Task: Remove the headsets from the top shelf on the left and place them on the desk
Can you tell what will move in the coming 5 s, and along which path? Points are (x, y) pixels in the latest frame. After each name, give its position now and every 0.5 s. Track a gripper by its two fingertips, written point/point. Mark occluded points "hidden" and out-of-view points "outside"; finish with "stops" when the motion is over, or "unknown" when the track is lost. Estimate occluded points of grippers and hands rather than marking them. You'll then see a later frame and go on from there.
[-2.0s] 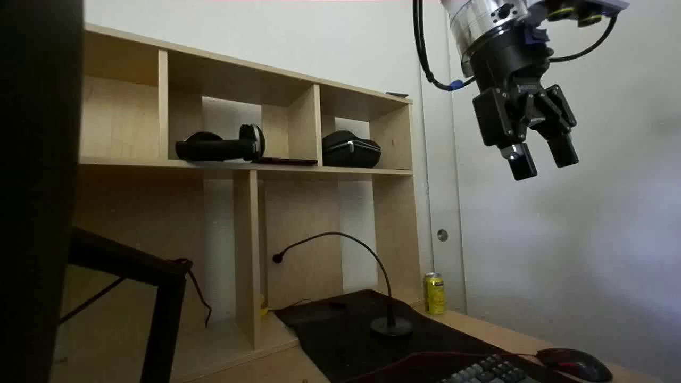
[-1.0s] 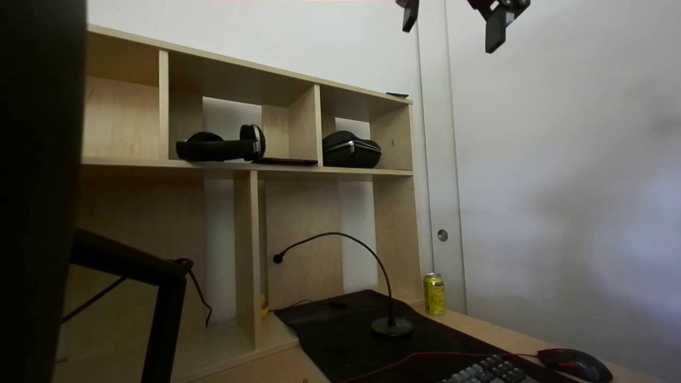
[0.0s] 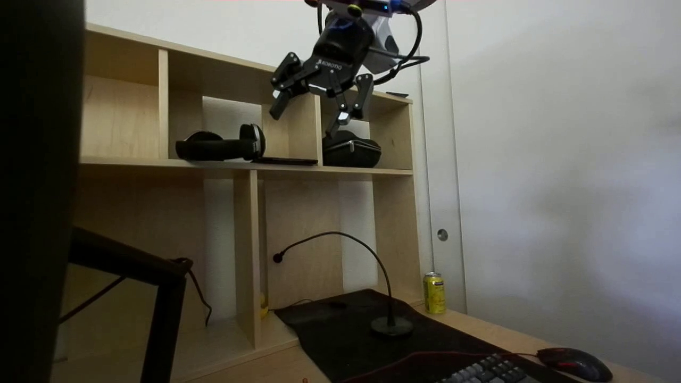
gripper: (327, 137)/(277, 118) (317, 139)/(271, 122) (271, 131)/(242, 119) (267, 144)/(248, 128) (252, 143)/(240, 126) (244, 138)/(236, 117) (237, 135)/(232, 114) (237, 135)/(233, 114) (239, 138)/(233, 120) (238, 159)/(231, 141) (231, 166)/(225, 152)

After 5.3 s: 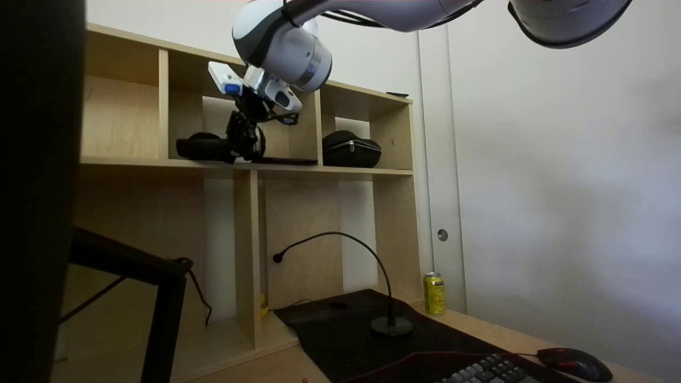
black and silver headphones: (221, 146) (227, 136) (232, 131) (243, 131) (265, 133) (282, 137) (293, 143) (303, 148) (321, 160) (345, 177) (358, 198)
gripper: (229, 162)/(226, 155) (232, 160)/(230, 156) (241, 139)/(238, 137) (248, 132)/(244, 133) (275, 111)/(271, 118) (283, 91)/(281, 101) (262, 82)/(264, 93) (258, 93)/(263, 104) (305, 149)/(310, 154) (312, 161)/(318, 166) (321, 173)/(327, 177)

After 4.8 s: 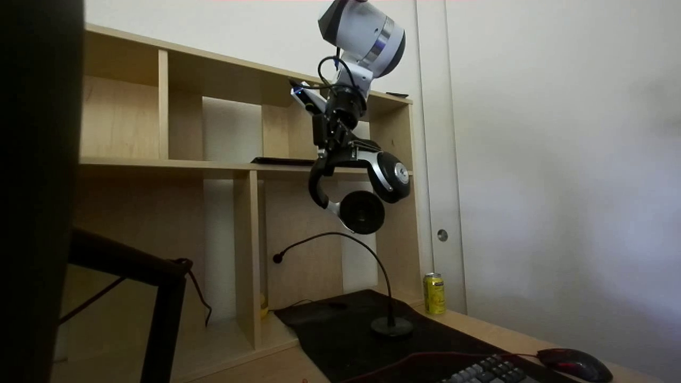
black and silver headphones: (360, 187) (356, 213) (352, 239) (348, 264) (347, 269) (345, 272) (358, 286) (365, 297) (369, 299) (375, 303) (380, 308)
gripper: (323, 172)/(328, 176) (310, 169)/(315, 174) (311, 221)/(317, 225) (306, 253)/(312, 255) (306, 257)/(312, 260) (302, 262)/(309, 264) (315, 271)/(322, 274) (317, 295)/(324, 297) (325, 295)/(332, 296) (322, 303)/(330, 305) (335, 304)/(343, 306)

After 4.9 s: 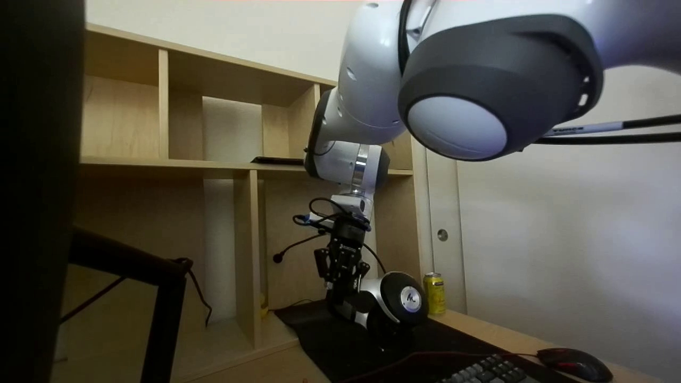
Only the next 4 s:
black and silver headphones: (379, 307) (383, 310) (387, 314) (390, 313) (393, 313) (402, 316) (425, 327) (420, 340) (418, 345)
gripper: (332, 303)/(340, 305) (337, 307)/(345, 309) (339, 313)/(347, 314) (341, 316)/(349, 318) (349, 320)/(356, 322) (360, 305)/(368, 307) (381, 323)/(388, 324) (374, 341)/(382, 341) (373, 337)/(388, 337)

